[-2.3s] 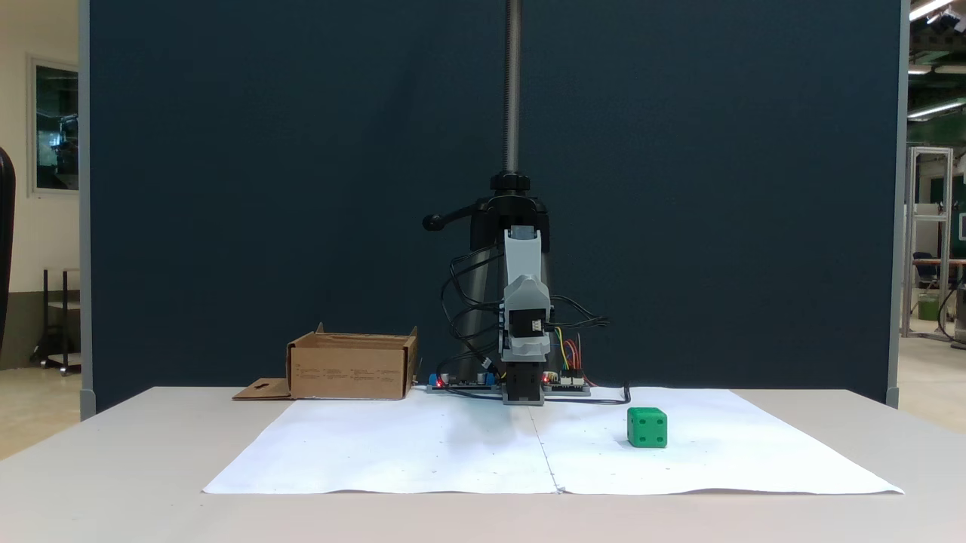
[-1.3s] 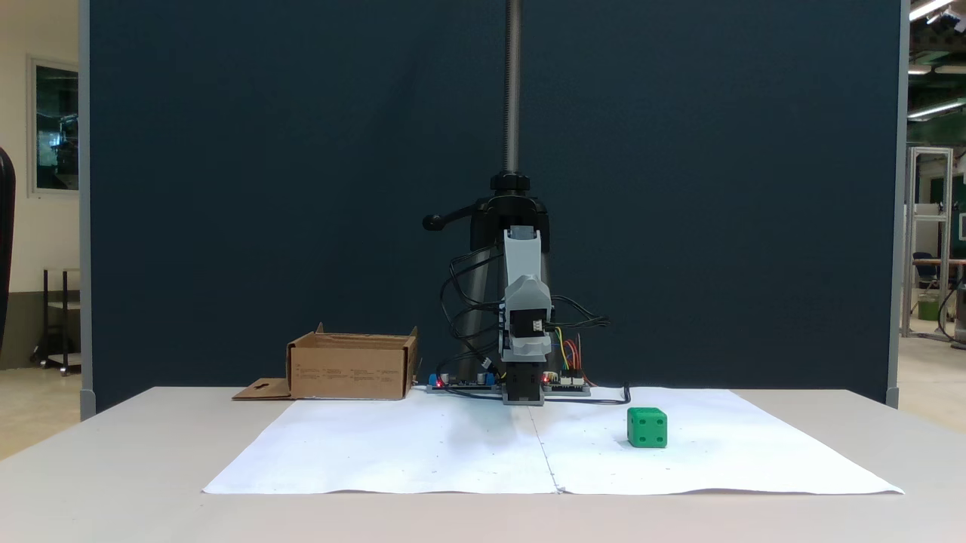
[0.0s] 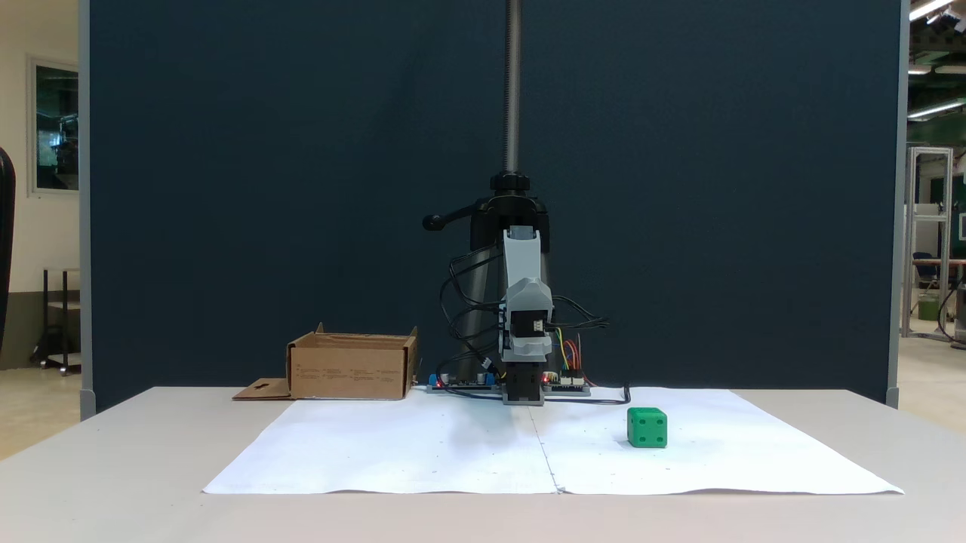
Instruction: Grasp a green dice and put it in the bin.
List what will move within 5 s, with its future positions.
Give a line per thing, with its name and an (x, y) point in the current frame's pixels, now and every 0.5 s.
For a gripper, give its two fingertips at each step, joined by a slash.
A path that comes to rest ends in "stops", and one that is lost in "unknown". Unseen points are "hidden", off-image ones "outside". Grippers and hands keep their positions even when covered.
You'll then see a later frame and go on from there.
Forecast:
gripper: (534, 261)/(540, 308) (536, 243)/(541, 293) (545, 231)/(549, 277) (583, 325)/(582, 338) (612, 350)/(610, 351) (675, 372)/(663, 372) (688, 393)/(674, 390) (680, 411)/(668, 405) (686, 419)/(672, 414) (690, 439)/(675, 431) (692, 448)/(677, 439)

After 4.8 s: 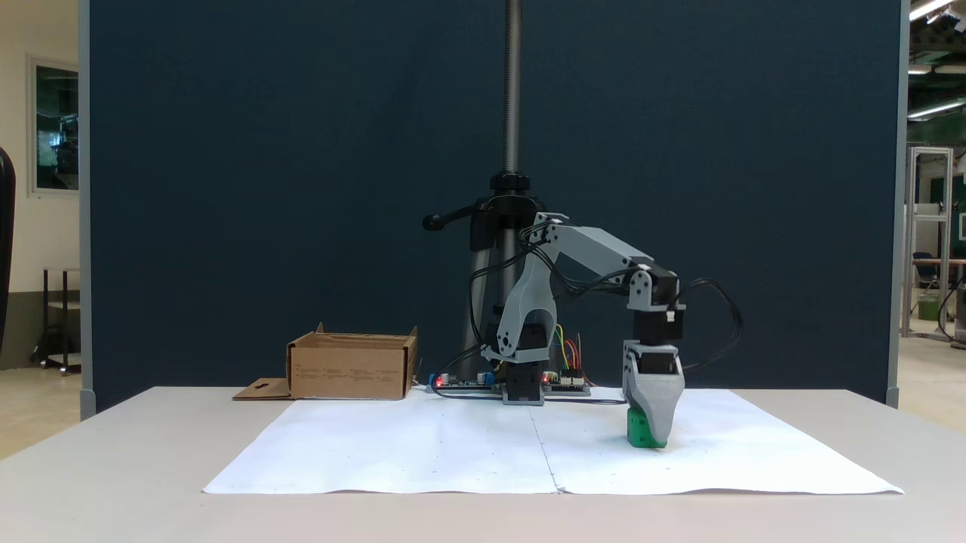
green dice: (648, 427) (648, 427) (648, 427) (648, 427) (647, 427) (635, 419) (580, 384) (487, 340) (423, 314) (373, 294) (332, 284)
gripper: (693, 445)/(677, 436) (689, 449)/(675, 440) (686, 454)/(672, 444) (684, 454)/(672, 445) (681, 455)/(671, 447) (676, 452)/(669, 447) (610, 410)/(615, 412) (472, 332)/(490, 346) (384, 304)/(402, 321) (337, 284)/(354, 301) (295, 264)/(309, 280)

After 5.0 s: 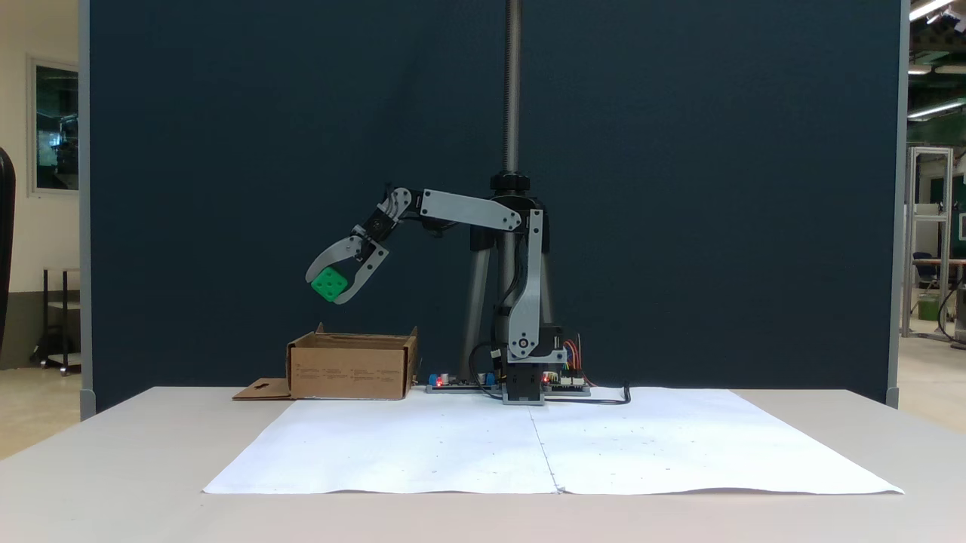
green dice: (329, 284) (343, 315) hidden hidden hidden hidden hidden hidden hidden hidden hidden
gripper: (295, 264)/(309, 280) (311, 300)/(327, 312) (322, 318)/(342, 327) (295, 307)/(329, 324) (303, 217)/(330, 254) (454, 271)/(469, 308) (538, 370)/(538, 399) (537, 364)/(538, 403) (532, 308)/(535, 357) (531, 278)/(534, 329) (529, 272)/(532, 323)

